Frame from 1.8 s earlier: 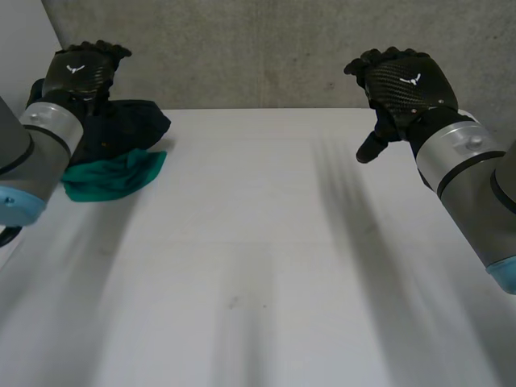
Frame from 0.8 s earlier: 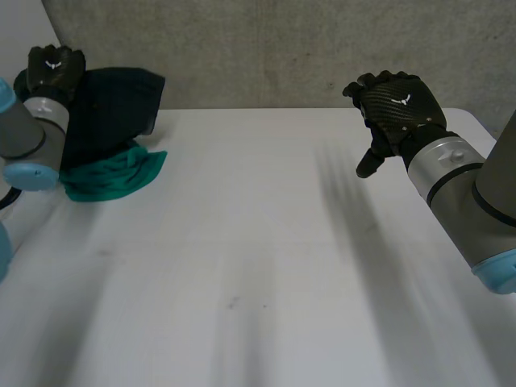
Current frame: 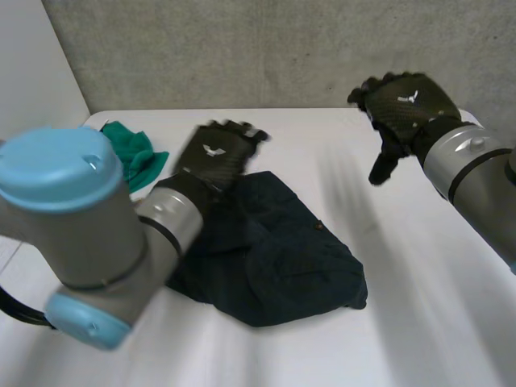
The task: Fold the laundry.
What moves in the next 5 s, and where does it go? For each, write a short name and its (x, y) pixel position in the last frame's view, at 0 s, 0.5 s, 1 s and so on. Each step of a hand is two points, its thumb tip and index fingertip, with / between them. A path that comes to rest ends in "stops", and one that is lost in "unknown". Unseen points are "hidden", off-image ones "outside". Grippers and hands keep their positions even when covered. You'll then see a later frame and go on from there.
dark navy shorts: (264, 252) (273, 231) (282, 210) (290, 189) (296, 134) (292, 123) (305, 228) (318, 235) (331, 228) (332, 225) (330, 222)
left robot hand: (238, 202)/(267, 136) (210, 172)/(232, 119) (181, 142)/(198, 102) (153, 113)/(164, 85) (186, 78)/(196, 57) (187, 121)/(200, 97) (166, 246)/(187, 218) (219, 195)/(234, 169) (257, 169)/(272, 139) (253, 186)/(271, 142) (240, 210)/(261, 150)
right robot hand: (374, 181)/(349, 100) (381, 157)/(359, 94) (388, 133)/(369, 87) (395, 109)/(379, 81) (388, 67)/(373, 42) (388, 128)/(370, 103) (396, 278)/(362, 250) (422, 249)/(396, 221) (425, 230)/(412, 193) (428, 239)/(417, 199) (432, 251)/(421, 211)

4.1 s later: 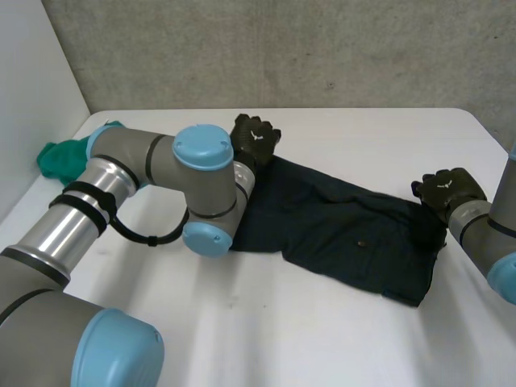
dark navy shorts: (333, 227) (332, 224) (330, 222) (345, 219) (331, 222) (314, 219) stops
left robot hand: (263, 167)/(278, 135) (250, 191)/(269, 144) (237, 215)/(259, 152) (219, 232)/(244, 154) (202, 205)/(222, 121) (282, 184)/(309, 110) (289, 224)/(313, 171) (293, 223)/(317, 168) (287, 193)/(311, 116) (269, 211)/(293, 133) (252, 229)/(276, 149)
right robot hand: (425, 228)/(414, 189) (429, 241)/(418, 202) (432, 254)/(421, 214) (460, 252)/(446, 210) (294, 202)/(280, 177) (376, 195)/(355, 126) (369, 218)/(347, 170) (373, 224)/(356, 176) (380, 219)/(372, 155) (366, 233)/(358, 181) (351, 246)/(344, 207)

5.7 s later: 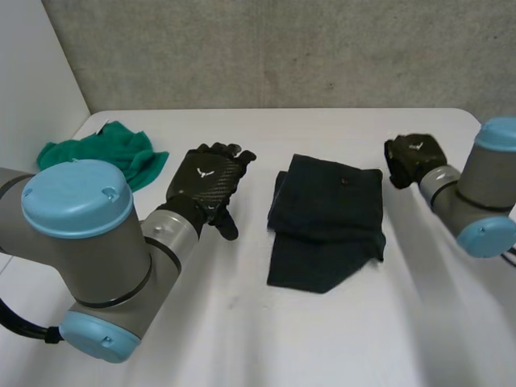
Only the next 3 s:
right robot hand: (398, 185)/(390, 168) (395, 221)/(392, 167) (365, 252)/(365, 196) (373, 211)/(370, 191) (426, 164)/(422, 150) (411, 214)/(406, 166) (363, 244)/(355, 189)

